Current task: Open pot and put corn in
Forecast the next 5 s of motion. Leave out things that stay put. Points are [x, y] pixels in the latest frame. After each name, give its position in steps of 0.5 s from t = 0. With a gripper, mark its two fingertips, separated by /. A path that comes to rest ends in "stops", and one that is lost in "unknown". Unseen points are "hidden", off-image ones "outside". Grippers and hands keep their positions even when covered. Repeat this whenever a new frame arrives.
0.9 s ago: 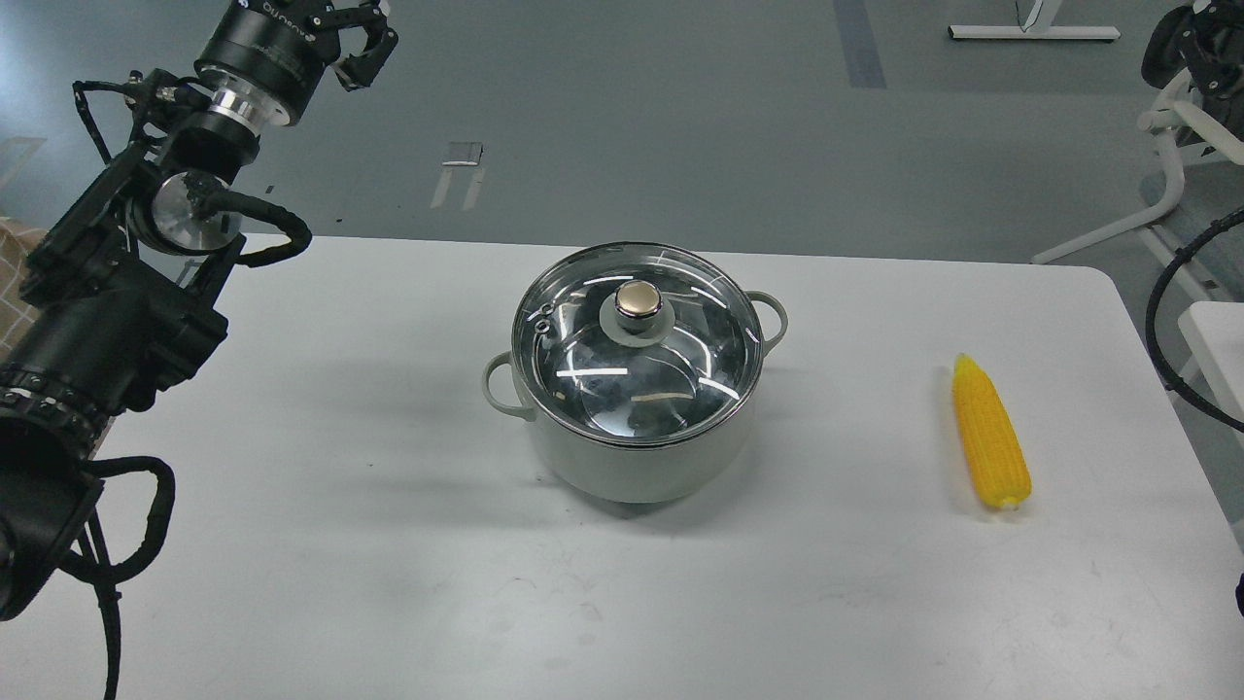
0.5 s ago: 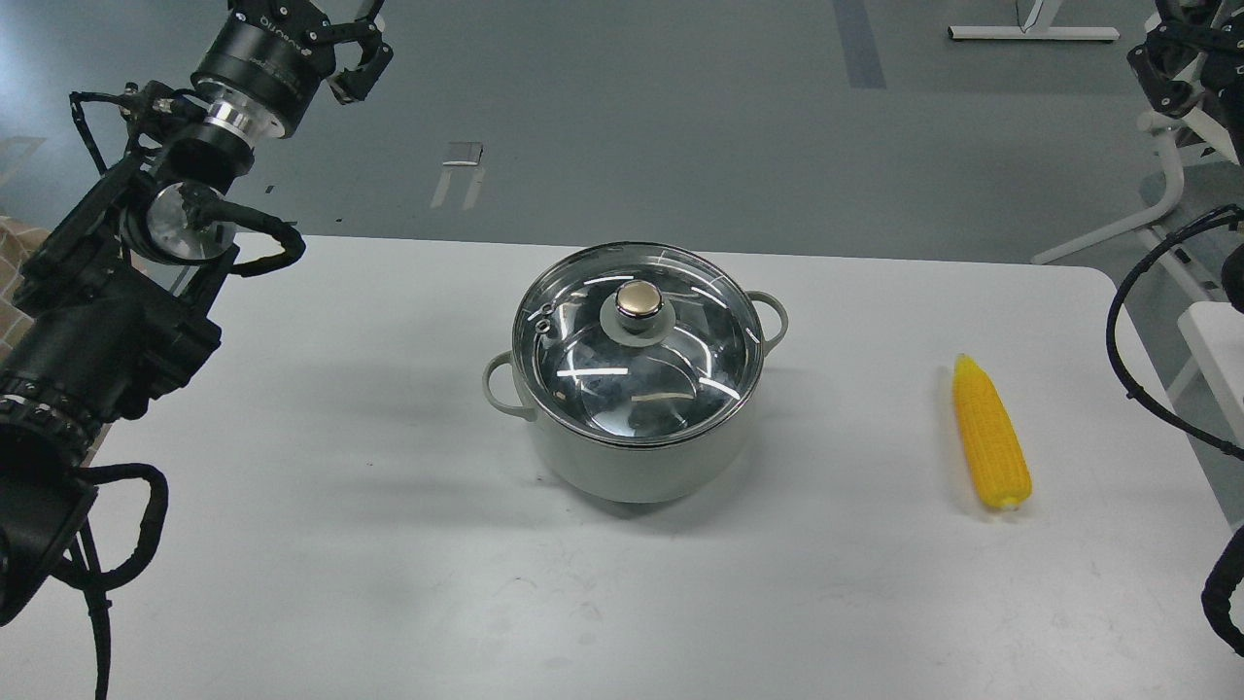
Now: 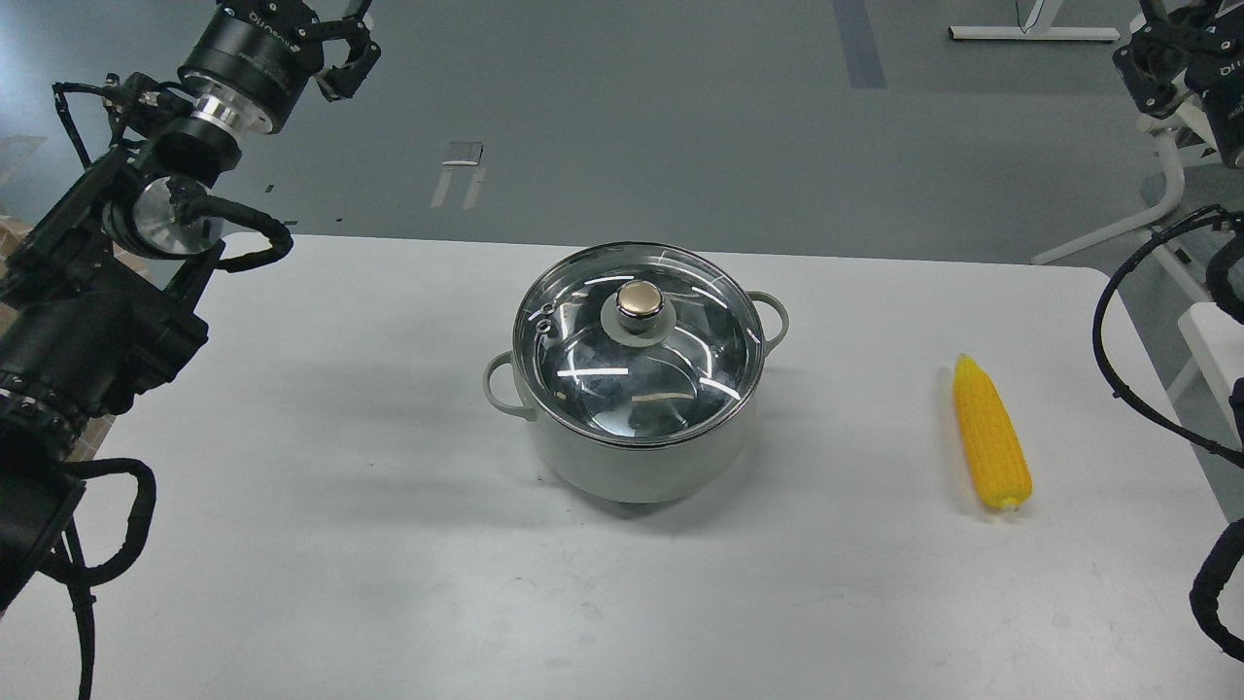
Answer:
glass pot lid with gold knob: [638, 342] [638, 342] [638, 342] [638, 342] [640, 345] [642, 340] [633, 291] [418, 261] [294, 345] [288, 411] [288, 422]
robot's left gripper: outside outside/[448, 13] [619, 188]/[563, 165] [672, 303]/[629, 253] [668, 327]/[641, 294] [660, 324]/[635, 295] [670, 278]/[645, 249] [372, 188]/[339, 166] [279, 342]/[246, 331] [301, 393]/[253, 383] [249, 240]/[192, 246]
robot's right gripper: outside outside/[1152, 15] outside/[1159, 58] outside/[1176, 86] outside/[1178, 86] outside/[1173, 89] outside/[1172, 90] outside/[1173, 93] outside/[1171, 106] outside/[1162, 119] outside/[1219, 154]

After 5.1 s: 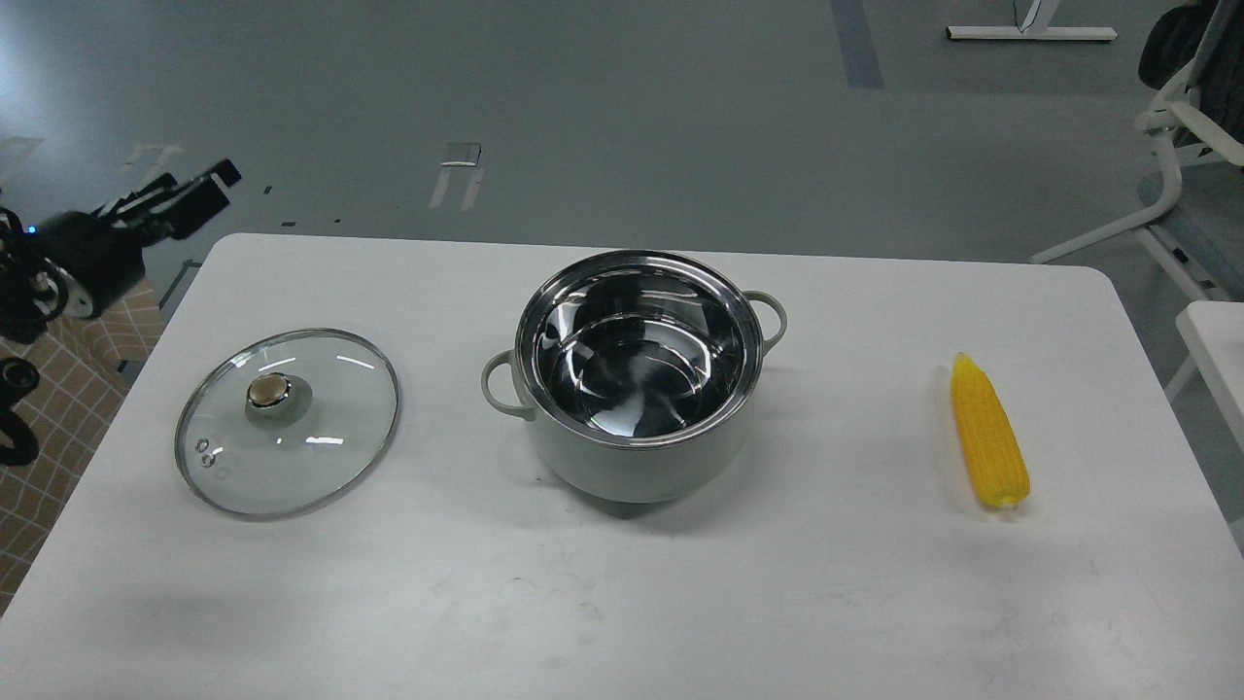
yellow corn cob: [991, 434] [991, 434] [991, 434] [996, 432] [973, 280] [704, 217] [655, 317] [657, 335] [652, 370] stops
robot's left gripper: [228, 173]/[175, 187] outside outside outside outside outside outside outside outside outside outside
robot's right gripper: outside [1083, 226]/[1143, 263] [966, 383]/[1038, 387] [974, 421]/[988, 421] [989, 336]/[989, 336] [665, 220]/[665, 220] [638, 311]/[649, 306] [616, 334]/[663, 314] [609, 324]/[679, 295] outside outside

